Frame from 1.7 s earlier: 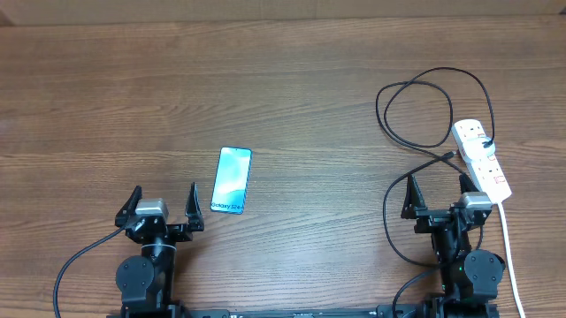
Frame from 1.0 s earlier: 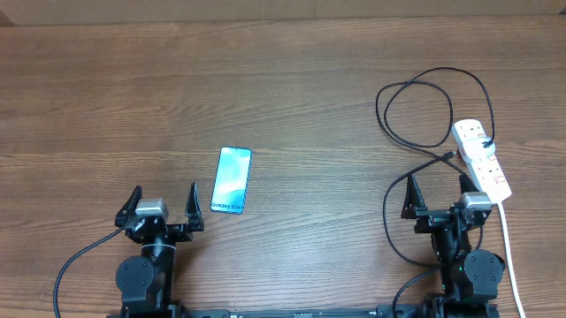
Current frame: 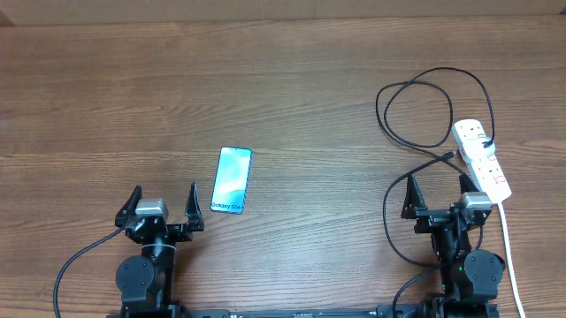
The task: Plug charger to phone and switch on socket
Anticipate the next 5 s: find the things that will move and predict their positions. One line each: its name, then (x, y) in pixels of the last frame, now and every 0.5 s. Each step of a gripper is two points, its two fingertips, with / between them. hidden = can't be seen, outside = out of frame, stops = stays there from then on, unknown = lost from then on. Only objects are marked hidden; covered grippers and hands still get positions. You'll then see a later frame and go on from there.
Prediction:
robot's left gripper: (141, 188)/(189, 185) (141, 188)/(189, 185) (143, 188)/(191, 186) (145, 195)/(192, 193) (140, 174)/(191, 175) (175, 137)/(223, 143) (202, 155)/(246, 160) (202, 175)/(244, 180) (207, 173)/(246, 178) (209, 181)/(248, 185) (210, 184)/(247, 184)

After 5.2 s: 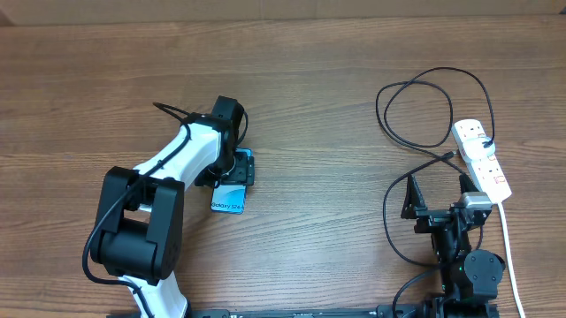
blue-screen Galaxy phone: (232, 180) (233, 180) (235, 182) (236, 182) (236, 183) (236, 184) (236, 186) (242, 180) (249, 172) (268, 175) (274, 172)
robot's left gripper: (215, 183)/(246, 182) (221, 184)/(246, 181) (216, 188)/(253, 176) (217, 188)/(251, 177) (222, 186)/(247, 179) (222, 189)/(246, 182) (222, 190)/(246, 184) (231, 183)/(257, 175) (235, 179)/(261, 171) (255, 183)/(281, 173) (262, 180)/(284, 164)

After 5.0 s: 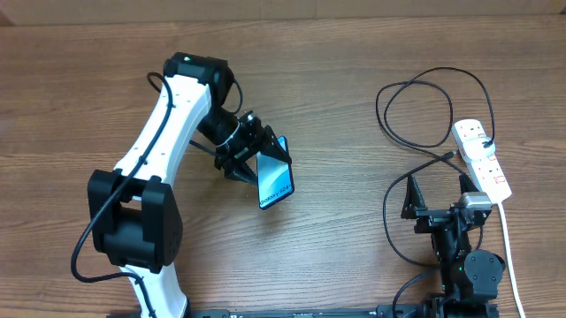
blue-screen Galaxy phone: (274, 172) (275, 170) (275, 170) (272, 167) (262, 155) (255, 143) (257, 137) (263, 132) (274, 126) (280, 121) (282, 117)
robot's left gripper: (262, 180)/(284, 164) (264, 178)/(285, 160) (264, 178)/(285, 160) (263, 177)/(284, 159) (245, 163)/(268, 152) (244, 147)/(267, 138) (246, 141)/(269, 131) (253, 138)/(274, 125) (263, 133)/(281, 116) (273, 131)/(290, 111) (277, 128)/(293, 107)
robot's right gripper: (413, 177)/(461, 176) (413, 177)/(461, 176) (413, 177)/(461, 176) (413, 177)/(461, 176) (413, 177)/(461, 176) (382, 193)/(412, 181) (371, 205)/(391, 192) (373, 198)/(400, 201) (332, 181)/(354, 177) (299, 155)/(317, 147) (297, 133)/(320, 133)

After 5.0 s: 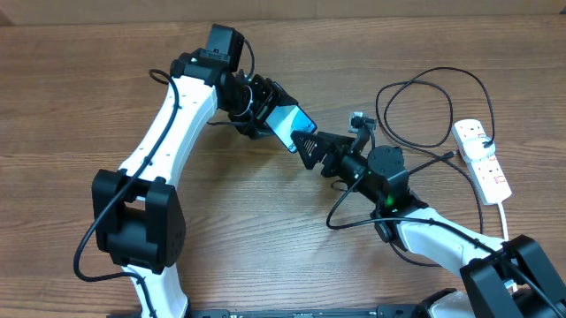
blue-screen Galaxy phone: (282, 117) (293, 119) (307, 123) (307, 123) (307, 123) (305, 124) (295, 126) (280, 155) (278, 163) (273, 167) (267, 172)
robot's left gripper: (277, 128)/(293, 107) (287, 128)/(304, 107) (300, 133)/(318, 114) (299, 133)/(317, 114) (298, 132)/(317, 113) (295, 132)/(324, 102) (236, 94)/(273, 71) (123, 142)/(180, 122) (108, 254)/(152, 218) (204, 214)/(217, 178) (239, 195)/(241, 160)
robot's right gripper: (297, 133)/(320, 133) (303, 127)/(321, 129) (302, 131)/(312, 132) (307, 132)/(311, 133) (311, 133)/(312, 133) (306, 133)/(307, 133) (301, 138)/(301, 138) (289, 162)/(289, 162) (287, 166)/(287, 167) (287, 168)/(287, 168) (283, 173)/(283, 173)

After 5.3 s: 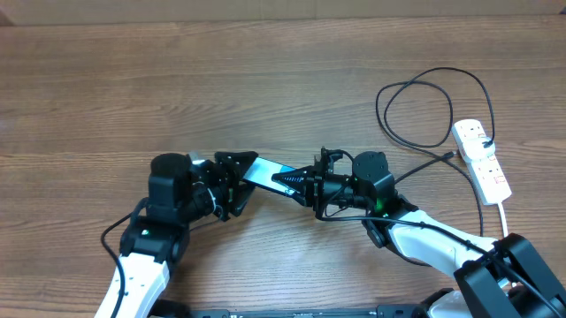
blue-screen Galaxy phone: (264, 175) (265, 172) (260, 174) (256, 176) (257, 176) (247, 177) (235, 180) (246, 183) (259, 160) (264, 148) (264, 149)
robot's left gripper: (253, 184)/(255, 158) (261, 177)/(262, 162) (261, 175)/(262, 164) (260, 174)/(261, 167) (259, 172)/(259, 172) (248, 174)/(248, 174) (231, 177)/(231, 177) (248, 177)/(249, 177) (265, 153)/(265, 153) (267, 143)/(267, 143) (268, 144)/(268, 144)
robot's right gripper: (275, 180)/(275, 180) (277, 173)/(277, 173) (268, 180)/(268, 180) (267, 182)/(267, 182) (266, 183)/(266, 183) (267, 181)/(268, 196) (282, 182)/(291, 185) (368, 148)/(384, 158) (427, 153)/(444, 168) (423, 164)/(435, 173) (412, 177)/(412, 177)

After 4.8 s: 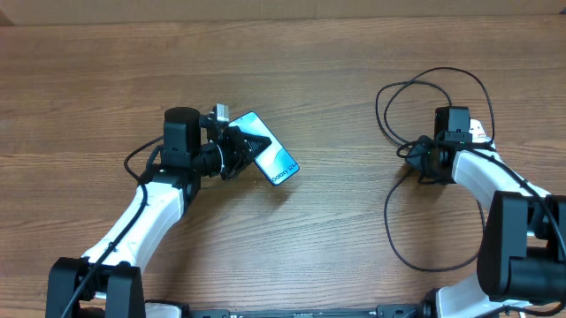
black charger cable: (434, 158) (427, 168) (420, 173) (415, 173) stops
robot's right gripper: (418, 164)/(419, 164) (390, 193)/(390, 193) (362, 195)/(369, 196) (341, 187)/(372, 184) (344, 180)/(378, 196) (342, 163)/(361, 198) (339, 155)/(370, 172) (341, 162)/(363, 169) (342, 166)/(355, 168) (345, 166)/(351, 167) (349, 171)/(349, 171)

